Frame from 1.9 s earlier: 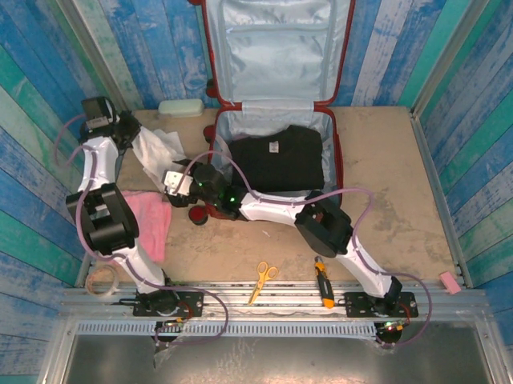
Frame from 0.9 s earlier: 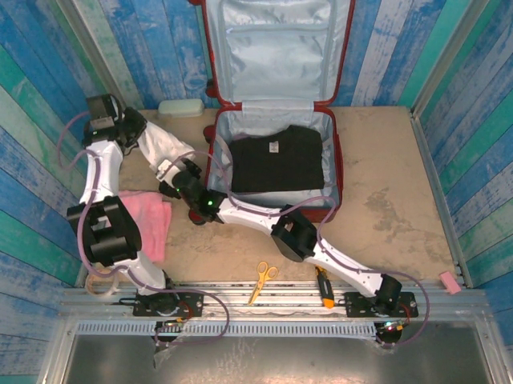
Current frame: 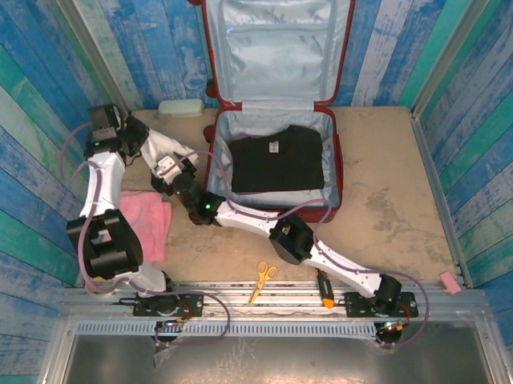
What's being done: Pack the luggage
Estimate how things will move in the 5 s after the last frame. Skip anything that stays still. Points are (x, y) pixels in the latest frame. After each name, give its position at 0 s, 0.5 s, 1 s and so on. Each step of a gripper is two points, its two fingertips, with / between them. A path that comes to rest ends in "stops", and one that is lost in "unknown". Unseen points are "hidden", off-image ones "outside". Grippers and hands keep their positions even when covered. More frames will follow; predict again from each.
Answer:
white t-shirt: (168, 155) (168, 150) (192, 164) (205, 165) (224, 161) (247, 158) (264, 159) (267, 159) stops
robot's left gripper: (146, 129)/(147, 128) (146, 125)/(147, 124) (137, 128)/(152, 107) (150, 155)/(164, 135) (181, 151)/(199, 134) (217, 149)/(237, 137) (240, 156)/(261, 146) (236, 154)/(258, 145) (236, 152)/(260, 149) (269, 167)/(293, 177) (299, 165)/(324, 177)
robot's right gripper: (153, 171)/(174, 155) (169, 159)/(170, 158) (206, 143)/(206, 141) (215, 141)/(215, 139) (254, 126)/(254, 124) (277, 134)/(277, 132) (295, 130)/(295, 129) (304, 132)/(305, 110) (327, 124)/(334, 101) (344, 84)/(372, 73) (325, 112)/(344, 117)

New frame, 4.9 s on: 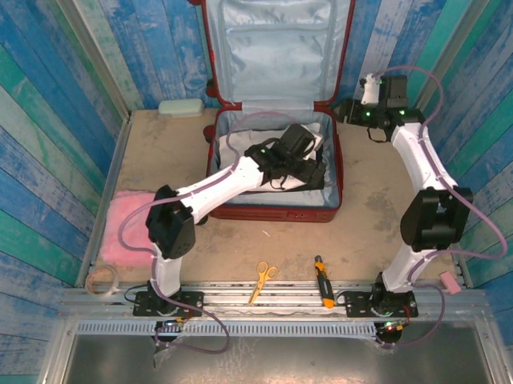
robot's left gripper: (298, 160)/(324, 173) (302, 183)/(324, 195) (309, 193)/(310, 194) (300, 186)/(303, 188) (300, 174)/(315, 186) (266, 168)/(280, 171) (254, 170)/(266, 170) (255, 169)/(267, 169) (249, 162)/(262, 163) (241, 162)/(257, 161) (186, 149)/(213, 140)
robot's right gripper: (332, 109)/(353, 113) (306, 123)/(320, 132) (302, 122)/(305, 123) (299, 119)/(308, 118) (319, 125)/(338, 129) (300, 136)/(312, 142) (280, 134)/(282, 134) (302, 144)/(323, 136) (325, 135)/(340, 132) (304, 166)/(306, 166) (302, 166)/(321, 162)

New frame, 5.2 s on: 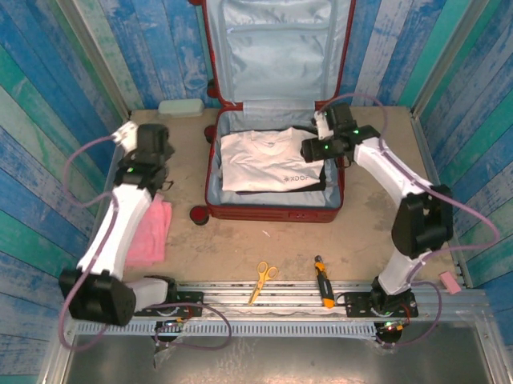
pink towel: (136, 228) (136, 228) (136, 228) (135, 225) (139, 221) (158, 207) (189, 163) (257, 140) (274, 151) (280, 154) (279, 154)
robot's left gripper: (133, 160)/(157, 141) (108, 206)/(128, 186) (103, 224)/(124, 206) (107, 225)/(124, 210) (127, 209)/(127, 209) (157, 195)/(158, 194) (180, 138)/(181, 138) (270, 118)/(271, 118) (283, 136)/(284, 136) (260, 111)/(285, 111) (256, 140)/(265, 140)
robot's right gripper: (302, 153)/(324, 149) (299, 143)/(320, 138) (298, 150)/(319, 147) (301, 151)/(322, 149) (306, 149)/(329, 147) (306, 150)/(327, 147) (305, 148)/(326, 141) (334, 135)/(362, 131) (370, 133)/(400, 138) (360, 139)/(390, 142) (302, 114)/(317, 110)

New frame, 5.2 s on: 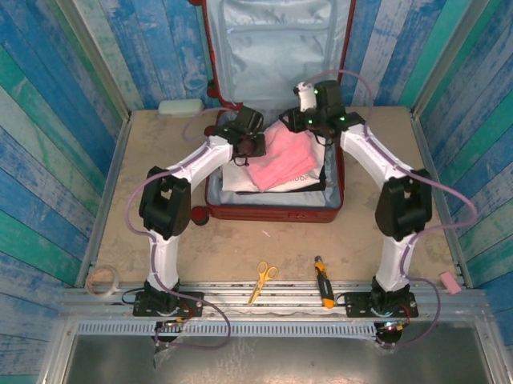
red hard-shell suitcase: (274, 112) (274, 112) (274, 112) (274, 112) (276, 111) (278, 110) (280, 113) (283, 131) (285, 142) stops
robot's left gripper: (254, 149)/(260, 148) (250, 152)/(258, 150) (220, 118)/(245, 113) (263, 210)/(278, 221) (273, 218)/(286, 230) (282, 217)/(293, 225) (293, 209)/(303, 215) (312, 226)/(326, 256) (259, 143)/(292, 160) (170, 163)/(194, 153) (213, 189)/(223, 182)
robot's right gripper: (281, 117)/(292, 114) (288, 135)/(297, 132) (314, 100)/(335, 97) (334, 42)/(358, 35) (336, 37)/(352, 33) (344, 33)/(345, 33) (351, 56)/(353, 56) (345, 171)/(371, 179) (369, 162)/(400, 171) (367, 155)/(384, 162) (358, 165)/(367, 171)

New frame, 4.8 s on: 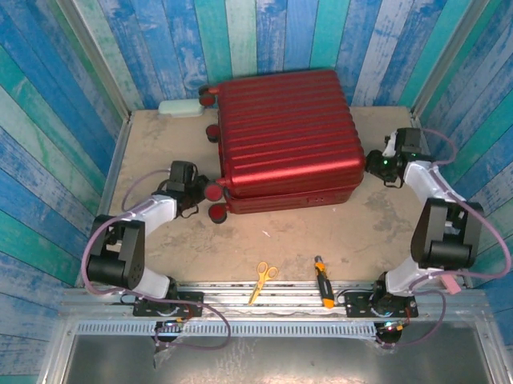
red hard-shell suitcase: (285, 142) (282, 140) (256, 140) (288, 133) (296, 140) (295, 144) (295, 143) (295, 143) (295, 143) (295, 143) (289, 137)
robot's left gripper: (201, 192)/(213, 184) (221, 200)/(229, 193) (229, 219)/(238, 212) (281, 215)/(296, 206) (300, 229)/(317, 222) (288, 217)/(308, 219) (264, 209)/(285, 229) (218, 177)/(247, 185) (152, 120)/(175, 110) (206, 142)/(220, 136) (212, 176)/(226, 172)
robot's right gripper: (361, 163)/(373, 169) (350, 153)/(358, 158) (325, 124)/(333, 128) (358, 84)/(376, 91) (385, 100)/(413, 107) (384, 105)/(414, 110) (382, 110)/(414, 118) (359, 153)/(388, 158) (387, 158)/(401, 169) (377, 146)/(385, 153) (355, 137)/(362, 142)

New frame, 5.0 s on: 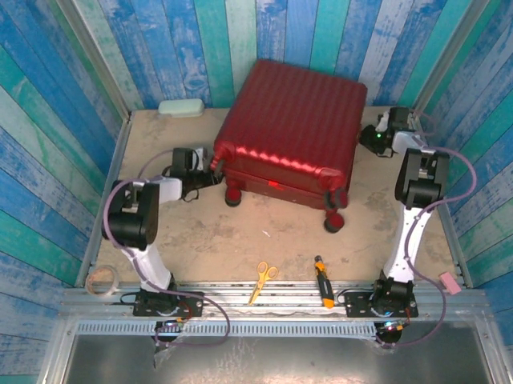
red hard-shell suitcase: (289, 137) (285, 142) (281, 144) (281, 144) (281, 144) (284, 142) (285, 135) stops
robot's left gripper: (212, 176)/(226, 173) (226, 194)/(243, 196) (203, 192)/(229, 191) (198, 203)/(222, 198) (207, 222)/(227, 220) (209, 222)/(228, 221) (233, 222)/(249, 233) (243, 207)/(259, 222) (249, 200)/(260, 210) (258, 204)/(259, 205) (259, 207)/(259, 207)
robot's right gripper: (354, 137)/(361, 142) (336, 127)/(347, 133) (359, 126)/(383, 129) (297, 153)/(325, 145) (244, 207)/(267, 195) (252, 201)/(264, 194) (262, 194)/(274, 187) (261, 195)/(273, 188) (261, 194)/(273, 188) (261, 196)/(272, 190) (257, 195)/(269, 190)

